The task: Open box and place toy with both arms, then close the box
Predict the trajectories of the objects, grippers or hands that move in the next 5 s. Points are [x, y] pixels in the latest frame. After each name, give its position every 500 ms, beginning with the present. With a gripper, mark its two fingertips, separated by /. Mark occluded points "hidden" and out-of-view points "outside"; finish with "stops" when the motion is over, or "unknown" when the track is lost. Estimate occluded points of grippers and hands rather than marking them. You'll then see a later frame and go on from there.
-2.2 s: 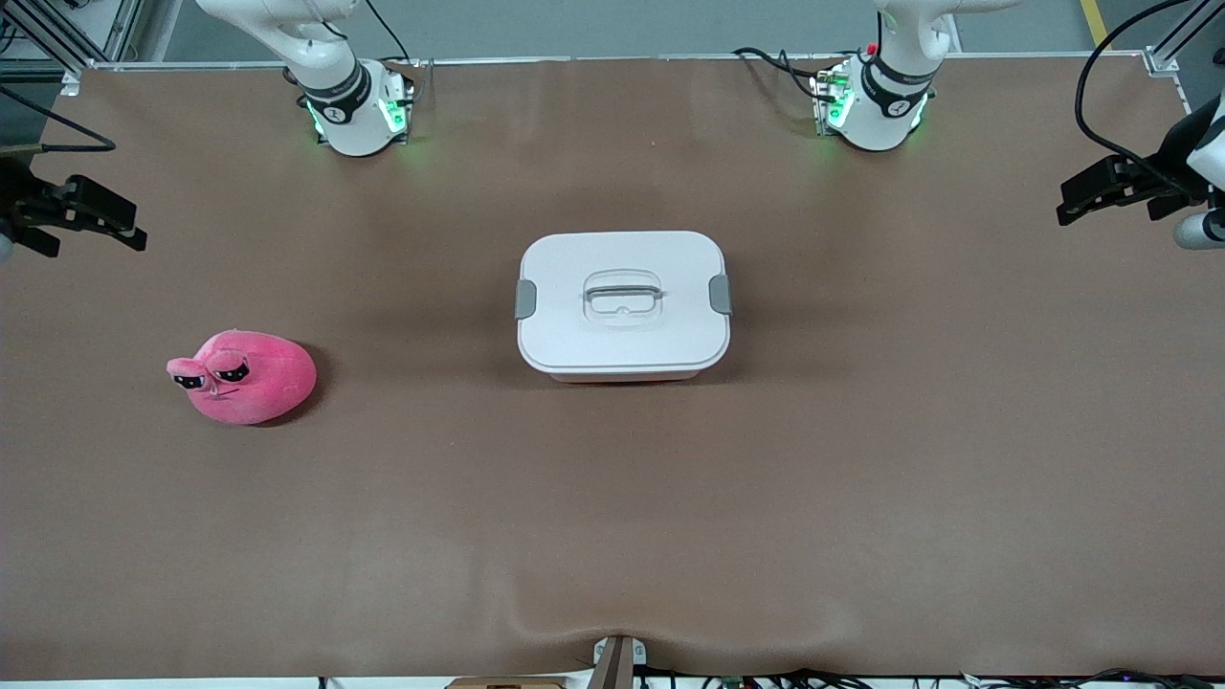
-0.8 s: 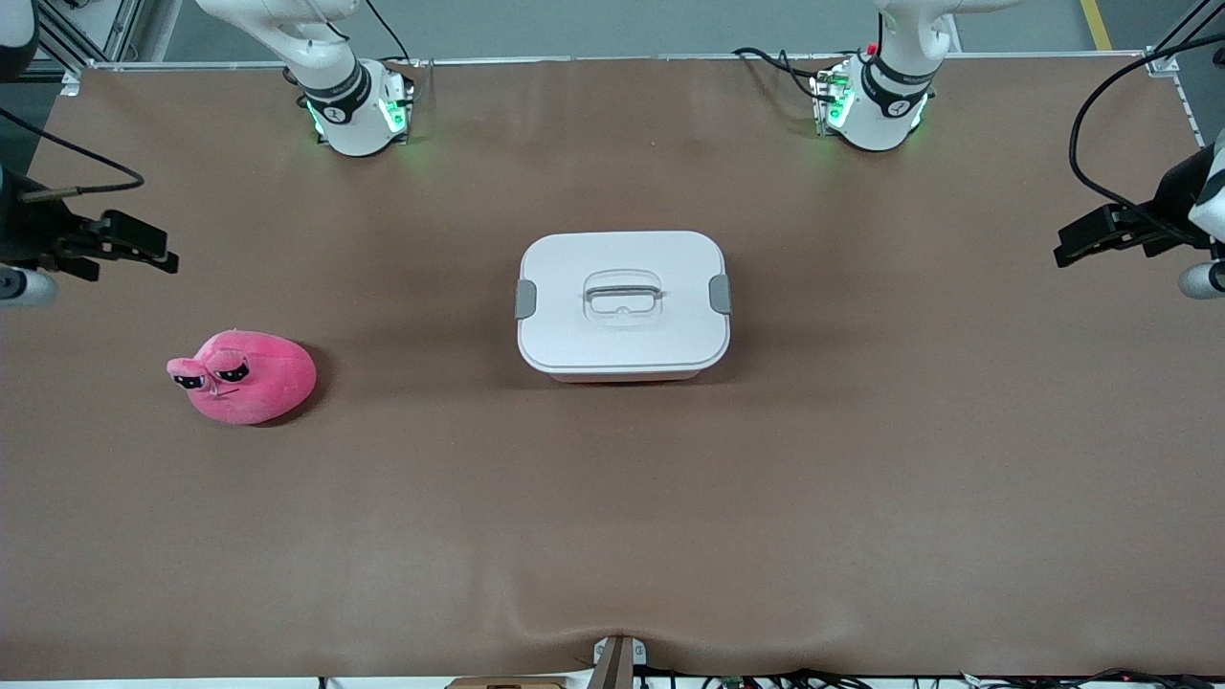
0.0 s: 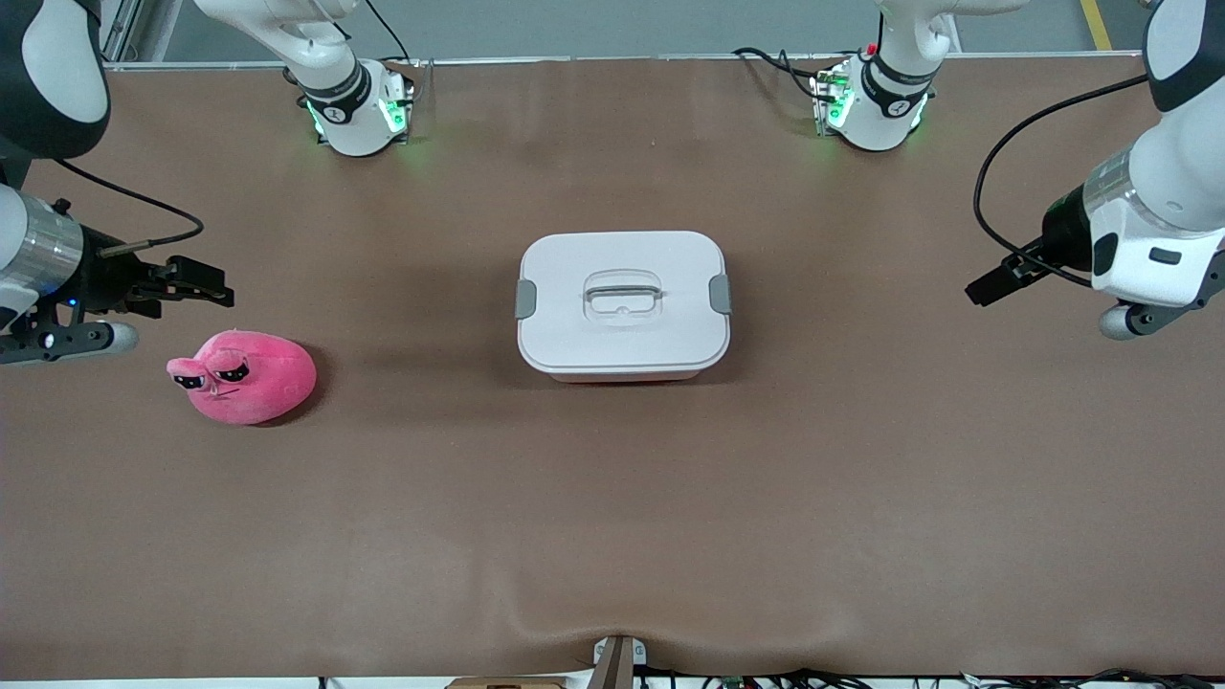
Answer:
pink plush toy: [247, 377] [247, 377] [247, 377] [247, 377] [247, 377] [247, 377] [251, 381] [260, 389] [260, 406] [239, 435] [221, 463]
robot's left gripper: [974, 296]/[1035, 258] [912, 312]/[961, 264] [828, 321]/[861, 263] [759, 318]/[780, 257] [689, 320]/[700, 259] [644, 314]/[649, 256] [623, 312]/[624, 256] [623, 314]/[623, 260] [624, 317]/[622, 268] [622, 303]/[621, 292] [621, 299]/[621, 295]
robot's right gripper: [163, 310]/[230, 299] [129, 328]/[199, 318] [141, 355]/[206, 340] [149, 375]/[210, 346] [176, 392]/[223, 348] [203, 383]/[244, 341] [216, 378]/[248, 344] [231, 366]/[239, 357] [219, 394]/[225, 386] [202, 417]/[208, 408] [201, 443]/[204, 434]

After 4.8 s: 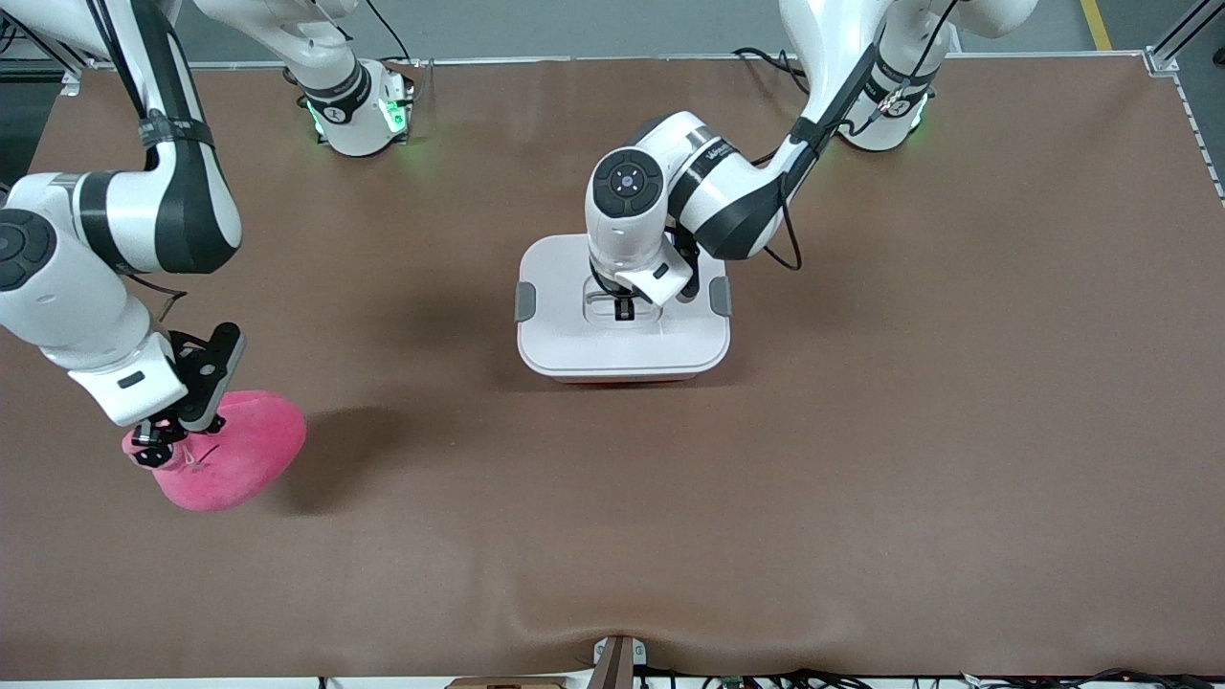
pink plush toy: [222, 450] [221, 479] [242, 502] [327, 454] [409, 402] [472, 319] [504, 292] [525, 286] [553, 295] [622, 309] [624, 314]
white box lid with grey clips: [622, 304] [625, 301] [647, 305] [717, 318] [788, 330] [863, 334] [903, 338] [928, 343] stops
robot's left gripper: [622, 299]/[621, 295] [622, 292]/[622, 288] [644, 296]/[643, 292] [702, 310]/[701, 305] [790, 322]/[790, 317] [865, 324]/[864, 319] [927, 336]/[927, 331] stops
robot's right gripper: [197, 431]/[202, 421] [195, 461]/[197, 451] [215, 486]/[212, 476] [303, 449]/[297, 440] [410, 377]/[404, 369] [487, 287]/[480, 280] [523, 255]/[516, 248] [549, 245]/[542, 238] [571, 262]/[536, 226] [559, 277]/[520, 234] [458, 331]/[442, 274]

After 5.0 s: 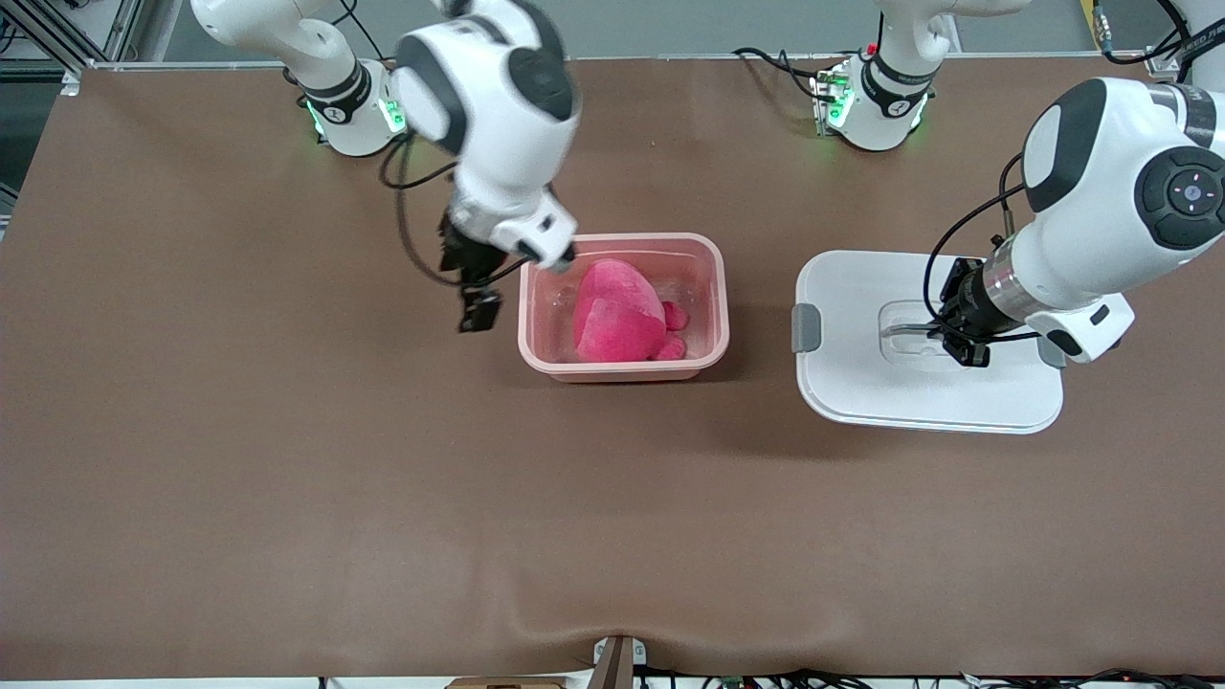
white box lid with grey clips: [928, 343] [887, 331] [844, 319] [777, 306] [716, 301] [674, 303] [639, 302] [625, 301] stops
robot's left gripper: [935, 336]/[934, 331] [904, 329]/[904, 324] [853, 314]/[853, 309] [778, 300]/[778, 295] [719, 295]/[719, 290] [674, 298]/[673, 293] [637, 296]/[636, 292] [624, 293]/[624, 289] stops
robot's right gripper: [461, 330]/[445, 273] [290, 390]/[319, 327] [126, 363]/[187, 308] [83, 302]/[157, 267] [116, 258]/[194, 250] [97, 250]/[175, 246] [57, 235]/[133, 242] [25, 239]/[104, 244] [30, 243]/[109, 246] [37, 235]/[116, 238] [46, 231]/[125, 234]

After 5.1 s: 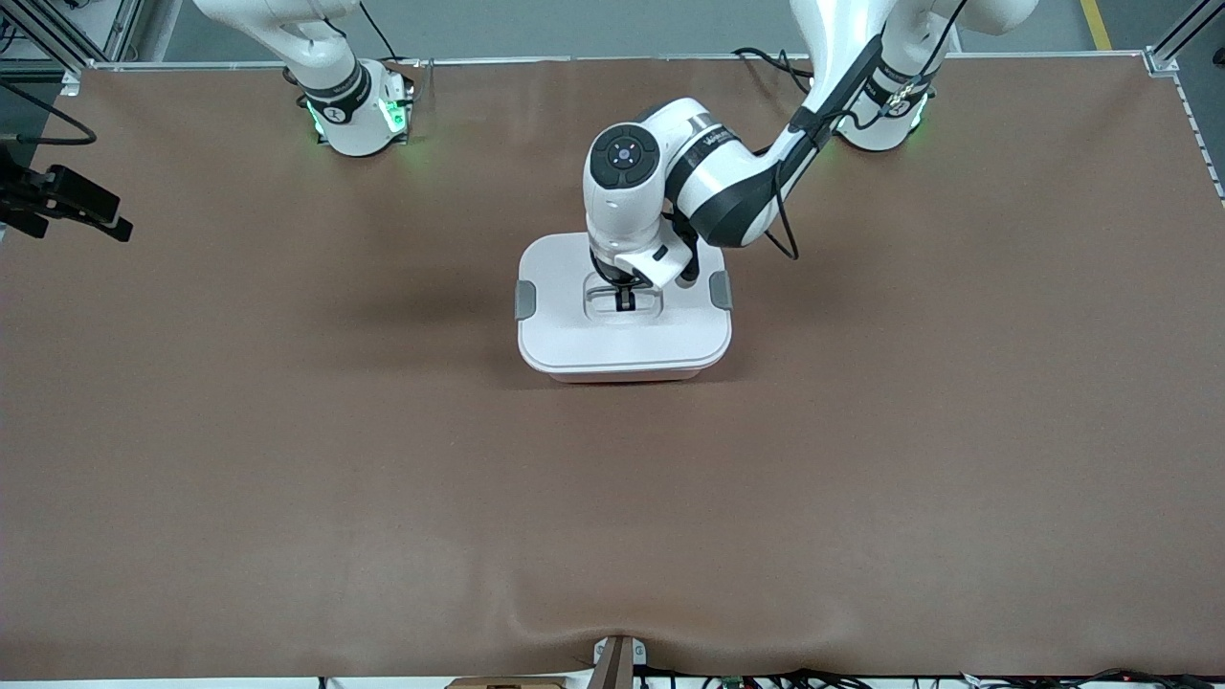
robot's left gripper: [622, 294]/[622, 291] [621, 294]/[621, 291] [621, 295]/[621, 291] [622, 306]/[622, 282] [654, 328]/[655, 273] [727, 343]/[735, 283] [789, 356]/[806, 294] [882, 368]/[912, 309] [986, 378]/[1035, 332] [988, 313]/[1058, 287] [1022, 252]/[1101, 240]
robot's right gripper: [48, 231]/[127, 234] [57, 231]/[136, 234] [53, 231]/[133, 234] [45, 235]/[124, 240] [49, 239]/[127, 244] [43, 242]/[120, 249] [43, 242]/[119, 249] [27, 239]/[106, 246] stops

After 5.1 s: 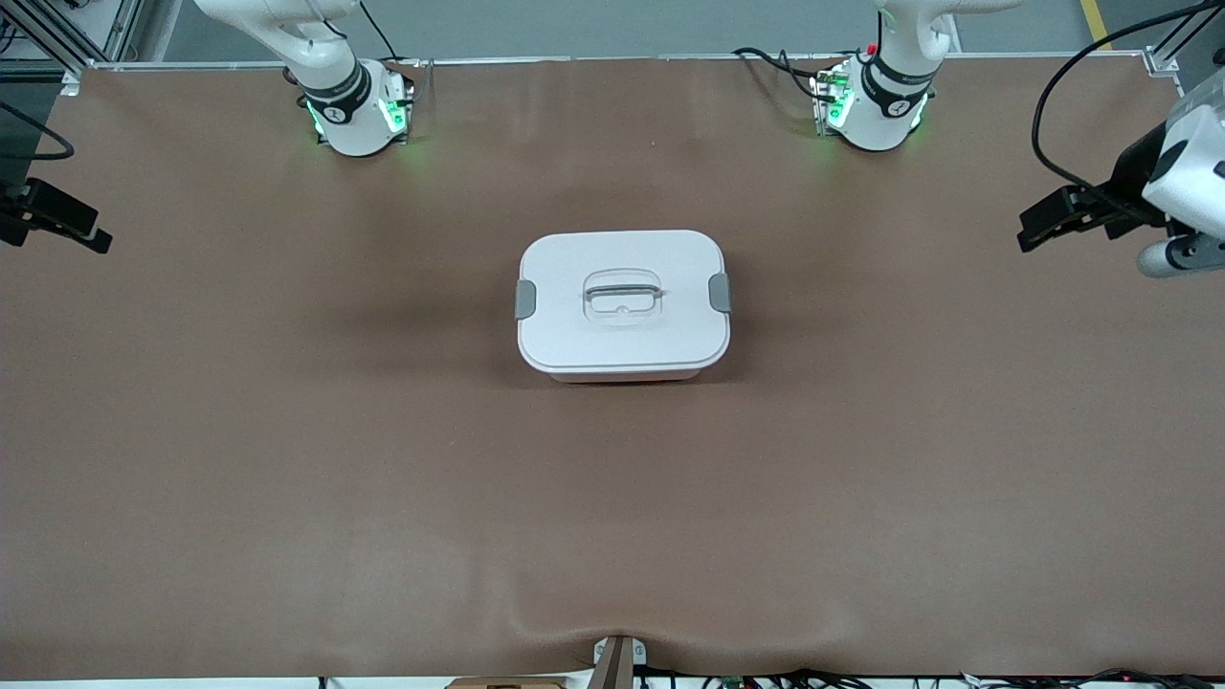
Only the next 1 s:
robot's left gripper: [1025, 245]/[1104, 233] [1047, 217]/[1126, 205] [1059, 219]/[1141, 213]

